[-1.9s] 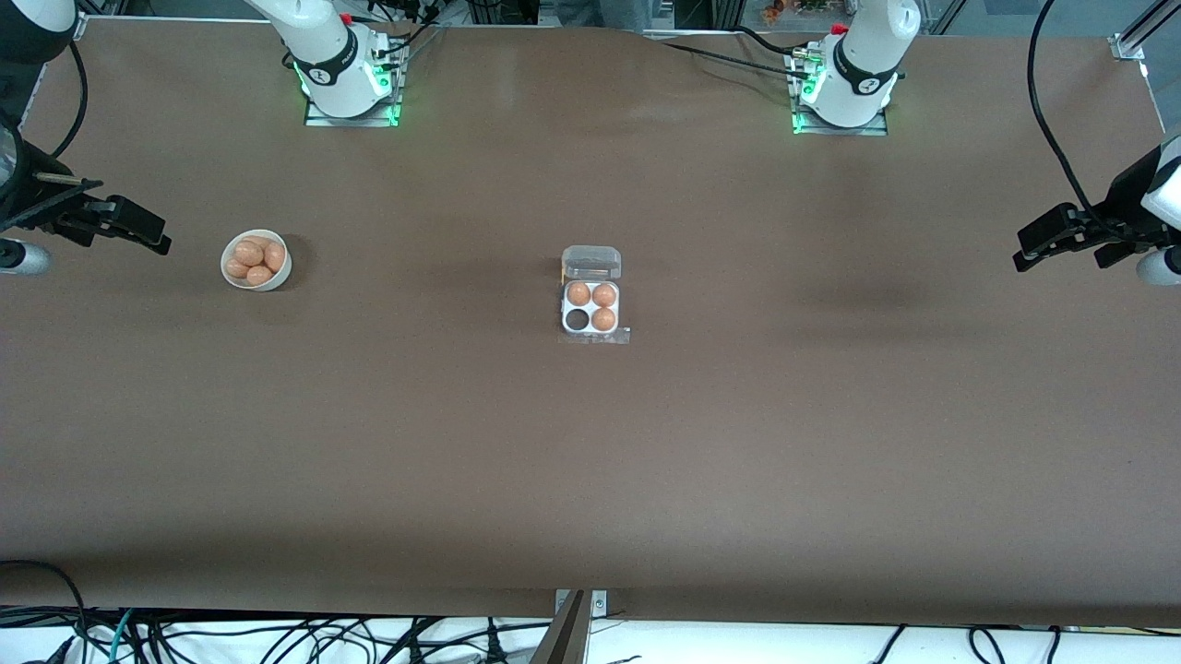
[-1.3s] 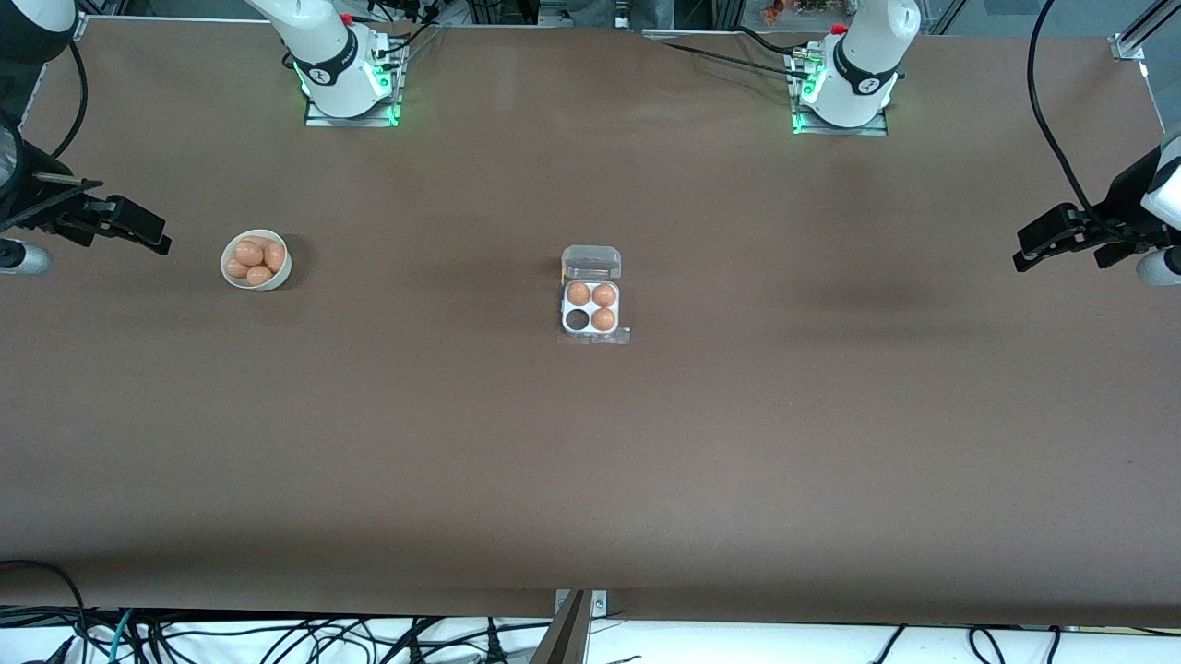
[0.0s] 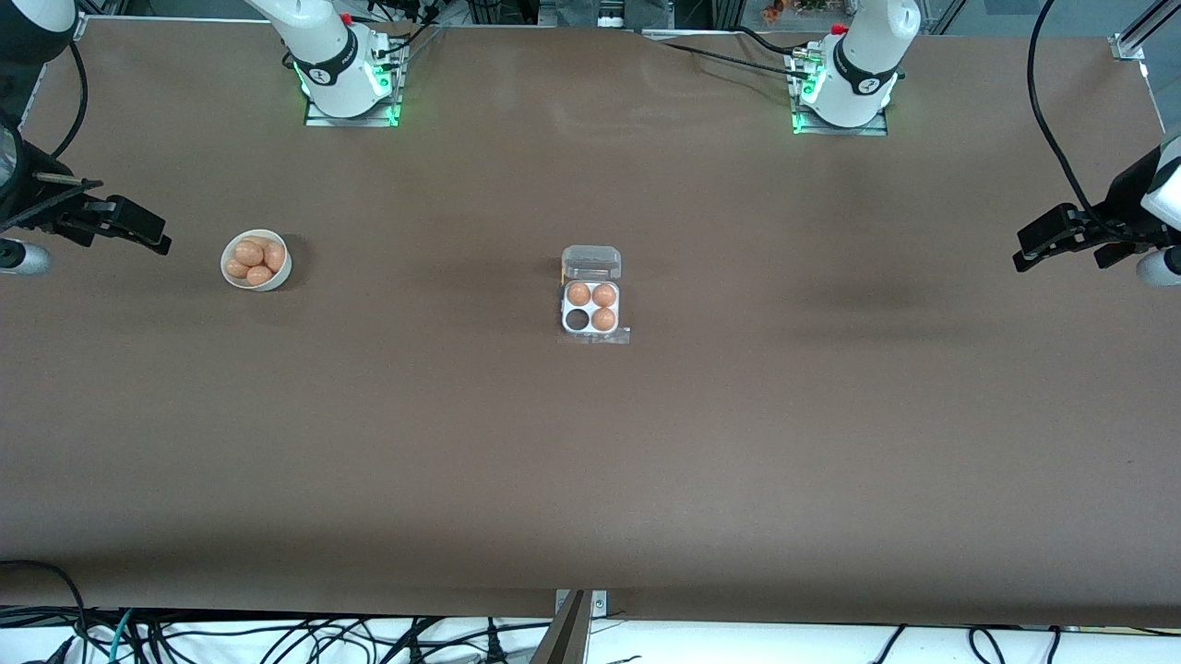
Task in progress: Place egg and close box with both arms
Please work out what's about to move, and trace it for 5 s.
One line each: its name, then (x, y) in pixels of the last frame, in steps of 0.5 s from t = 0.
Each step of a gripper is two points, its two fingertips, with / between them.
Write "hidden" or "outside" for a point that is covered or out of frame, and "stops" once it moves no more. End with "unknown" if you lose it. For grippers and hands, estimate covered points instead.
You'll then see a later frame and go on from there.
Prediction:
robot's right gripper: (91, 238)/(161, 246) (91, 237)/(162, 245) (91, 237)/(162, 245) (91, 237)/(162, 245) (97, 241)/(168, 247) (121, 264)/(188, 267) (169, 273)/(226, 276) (197, 254)/(248, 258) (215, 253)/(264, 257) (222, 252)/(269, 256) (232, 252)/(268, 256)

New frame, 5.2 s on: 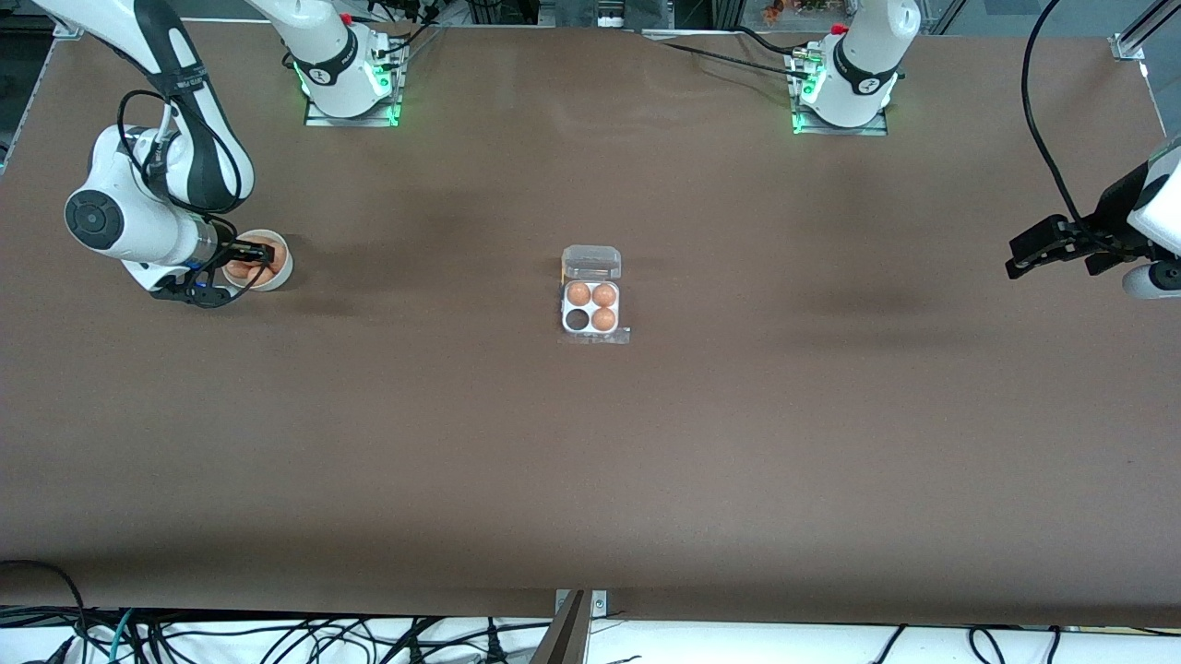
brown egg: (249, 253) (249, 253) (251, 251) (253, 251) (341, 264) (444, 280) (525, 297) (569, 313) stops
robot's left gripper: (1012, 271)/(1086, 267) (1012, 271)/(1086, 267) (1012, 271)/(1086, 267) (1012, 271)/(1086, 267) (1012, 271)/(1086, 267) (1012, 271)/(1086, 267) (1012, 271)/(1086, 267) (1012, 271)/(1086, 267) (1009, 271)/(1083, 267) (943, 268)/(1009, 270) (886, 271)/(914, 274)
robot's right gripper: (236, 253)/(266, 255) (239, 253)/(263, 255) (233, 252)/(257, 255) (226, 255)/(252, 257) (295, 266)/(323, 269) (429, 278)/(453, 286) (516, 295)/(538, 308) (560, 310)/(579, 324) (569, 303)/(587, 317) stops

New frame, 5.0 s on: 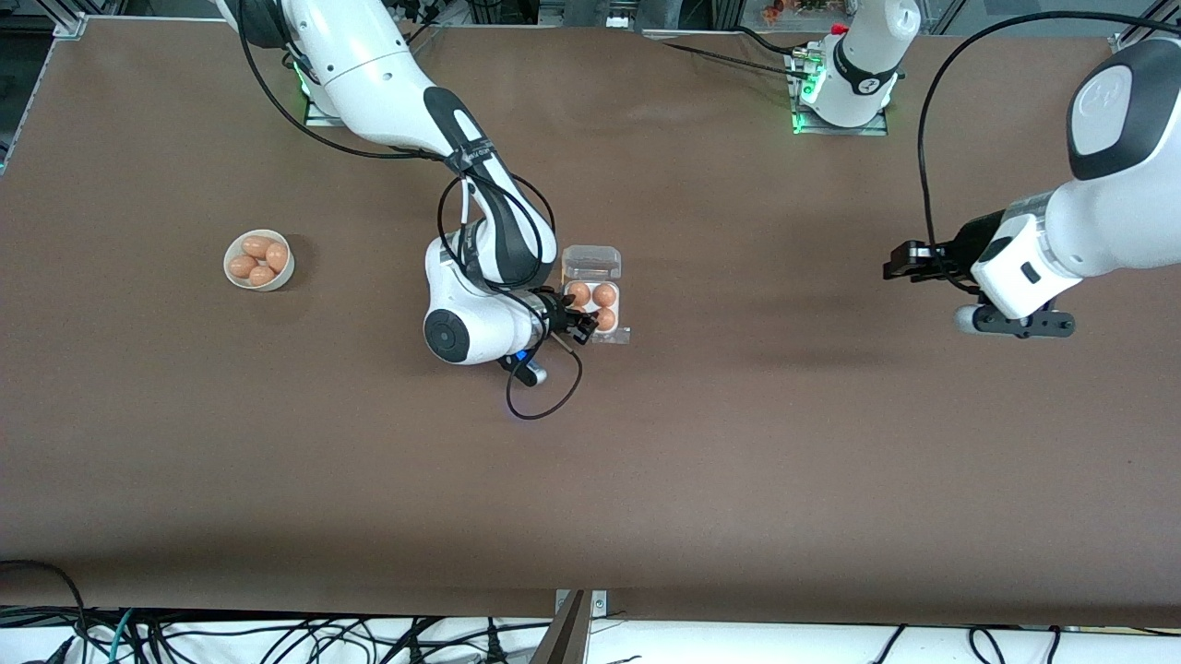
robot's left gripper: (884, 271)/(911, 273) (820, 253)/(837, 257) (732, 224)/(735, 224) (651, 191)/(654, 191) (603, 194)/(605, 194) (587, 204)/(589, 204) (587, 231)/(590, 231) (588, 248)/(591, 247) (596, 267)/(600, 266) (668, 305)/(703, 296) (806, 366)/(866, 350)
robot's right gripper: (571, 299)/(592, 315) (563, 307)/(600, 335) (505, 344)/(541, 377) (404, 355)/(445, 386) (289, 325)/(345, 341) (182, 273)/(249, 283) (114, 239)/(186, 247) (109, 248)/(179, 257) stops

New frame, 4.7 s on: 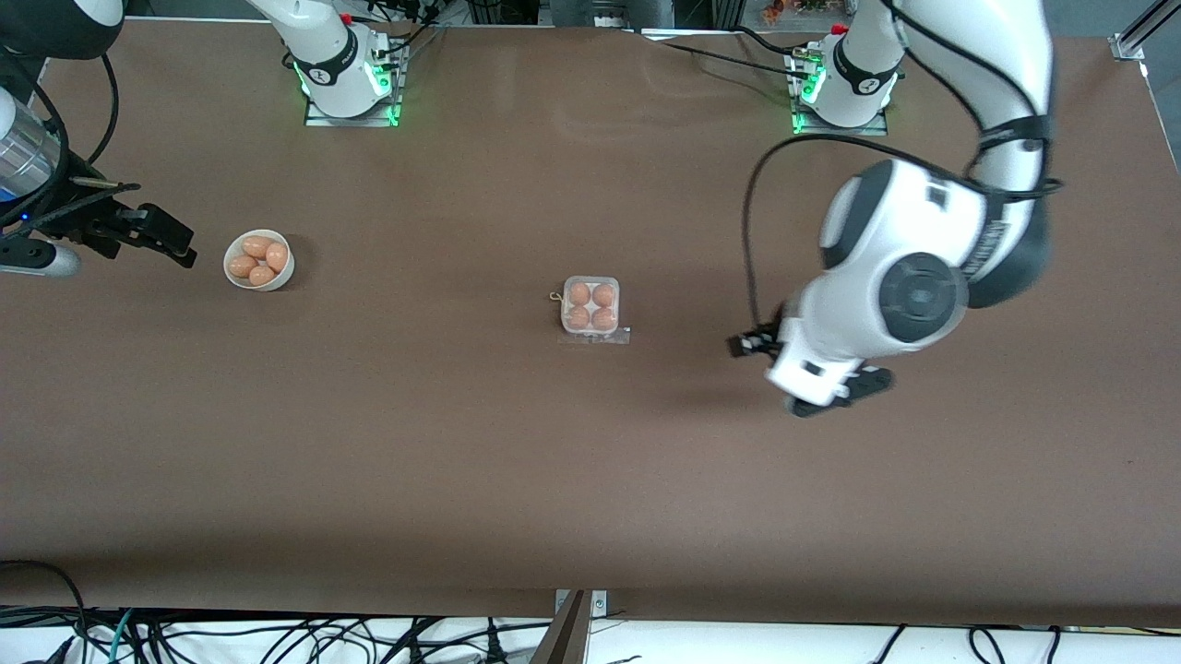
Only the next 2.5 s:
robot's left gripper: (739, 343)/(789, 328) (828, 375)/(892, 357) (956, 379)/(1029, 367) (1051, 325)/(1126, 310) (1035, 260)/(1111, 250) (1026, 259)/(1100, 249)

